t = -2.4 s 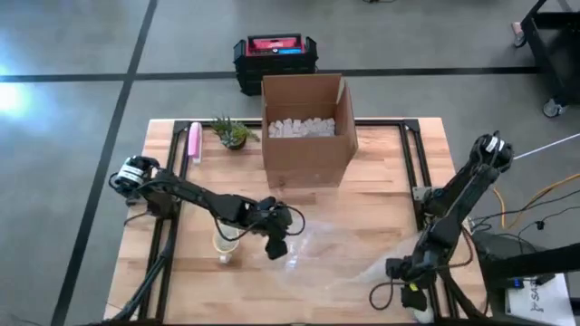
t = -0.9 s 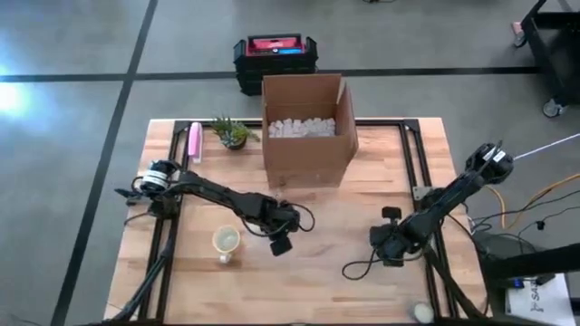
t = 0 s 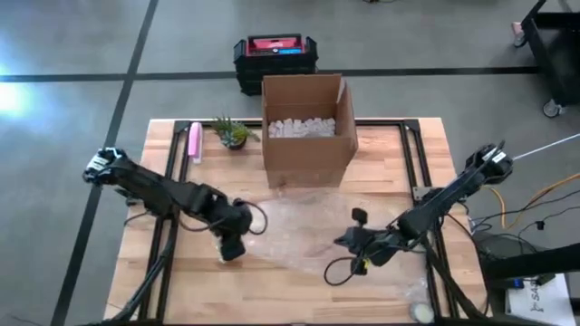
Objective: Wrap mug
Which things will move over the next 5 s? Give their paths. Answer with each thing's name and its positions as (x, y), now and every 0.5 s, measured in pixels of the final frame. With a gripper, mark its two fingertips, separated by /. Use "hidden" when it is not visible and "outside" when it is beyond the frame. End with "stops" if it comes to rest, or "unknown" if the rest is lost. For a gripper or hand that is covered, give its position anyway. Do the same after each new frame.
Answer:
white mug: (227, 242) (227, 242) hidden hidden hidden (328, 225) (324, 223) (328, 225) (332, 225) (330, 223) (313, 230)
clear bubble wrap sheet: (332, 242) (332, 242) (332, 242) (332, 242) (332, 242) (332, 242) (330, 241) (331, 242) (331, 242) (329, 240) (320, 240)
left gripper: (246, 226)/(243, 235) (238, 235)/(231, 244) (243, 235)/(239, 239) (280, 227)/(278, 232) (305, 225)/(304, 230) (330, 223)/(329, 227) (326, 221)/(325, 225) (330, 222)/(329, 228) (319, 223)/(317, 233) (294, 231)/(291, 239) (273, 247)/(272, 251)
right gripper: (333, 240)/(335, 244) (331, 246)/(333, 251) (331, 246)/(333, 251) (333, 241)/(334, 244) (348, 241)/(350, 245) (364, 242)/(365, 245) stops

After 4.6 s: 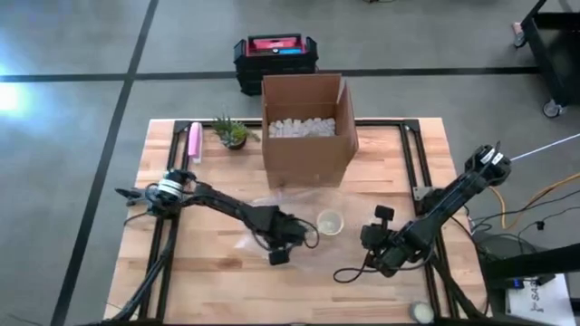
white mug: (329, 223) (309, 232) stops
clear bubble wrap sheet: (328, 240) (318, 240) (316, 239) (313, 238) (311, 238) (296, 238) (279, 239) (276, 239) stops
left gripper: (288, 234)/(285, 241) (269, 251)/(268, 254) (265, 247)/(263, 251) (262, 243)/(260, 247) (270, 233)/(266, 244) (282, 227)/(277, 241) (292, 226)/(291, 236) (301, 220)/(300, 227) (307, 214)/(307, 220) (311, 215)/(311, 219) (309, 224)/(309, 227)
right gripper: (363, 241)/(364, 244) (365, 242)/(367, 248) (370, 241)/(374, 248) (374, 242)/(379, 248) (375, 244)/(377, 248) (352, 237)/(353, 239) (318, 229)/(319, 232) (308, 230)/(308, 232) (305, 231)/(305, 234) (304, 231)/(304, 234) (298, 229)/(298, 233)

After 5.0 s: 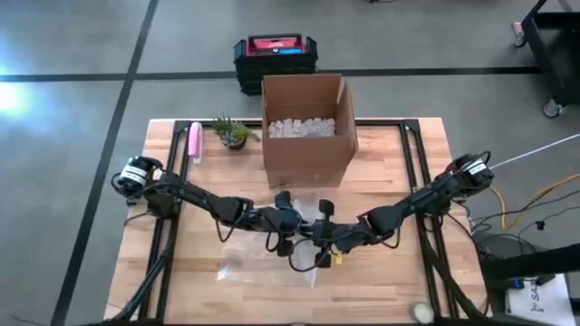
left gripper: (309, 224)/(309, 227) (309, 225)/(309, 229) (281, 238)/(278, 243) (252, 250)/(246, 256) (244, 254)/(237, 262) (247, 251)/(240, 260) (249, 249)/(243, 257) (249, 253)/(244, 260) (247, 254)/(243, 259) (246, 252)/(244, 255) (257, 246)/(256, 249)

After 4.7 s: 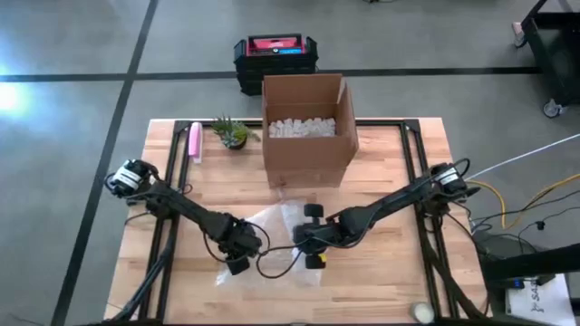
clear bubble wrap sheet: (275, 245) (285, 242) (294, 240) (300, 241) stops
left gripper: (247, 251)/(246, 254) (264, 243)/(262, 246) (281, 235)/(280, 238) (301, 231)/(300, 234) stops

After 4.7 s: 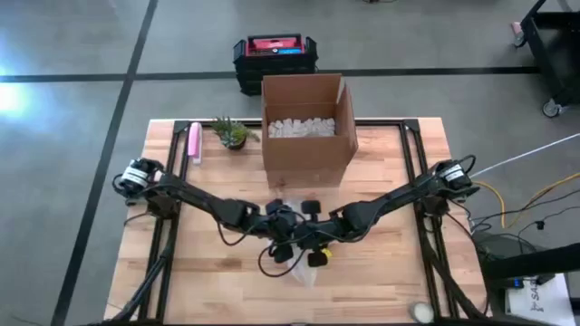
left gripper: (301, 233)/(300, 235) (302, 233)/(301, 235) (303, 233)/(302, 235) (304, 232)/(303, 235) (302, 230)/(300, 233) (288, 225)/(286, 232) (281, 220)/(278, 229) (273, 216)/(269, 226) (273, 219)/(269, 229) (289, 223)/(287, 231) (305, 227)/(304, 232)

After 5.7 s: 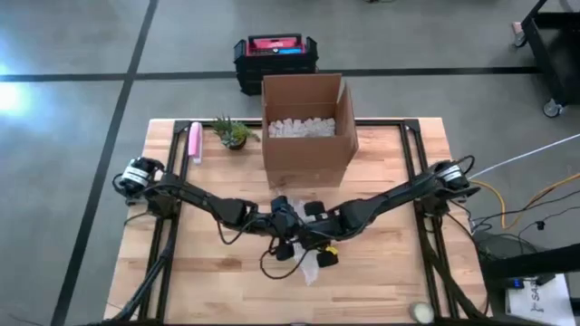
clear bubble wrap sheet: (301, 238) (301, 238) (301, 238) (301, 238) (296, 240) (291, 243) stops
left gripper: (304, 228)/(304, 232) (304, 228)/(304, 232) (304, 228)/(304, 232) (304, 228)/(304, 232) (304, 230)/(303, 234) (303, 232)/(302, 235) (303, 231)/(302, 235) (293, 227)/(290, 235) (300, 237)/(298, 243) (303, 238)/(301, 243) (290, 225)/(286, 233)
right gripper: (299, 235)/(301, 240) (314, 214)/(314, 220) (300, 231)/(302, 236) (309, 225)/(311, 230) (305, 230)/(307, 235) (302, 235)/(304, 240) (297, 244)/(299, 248) stops

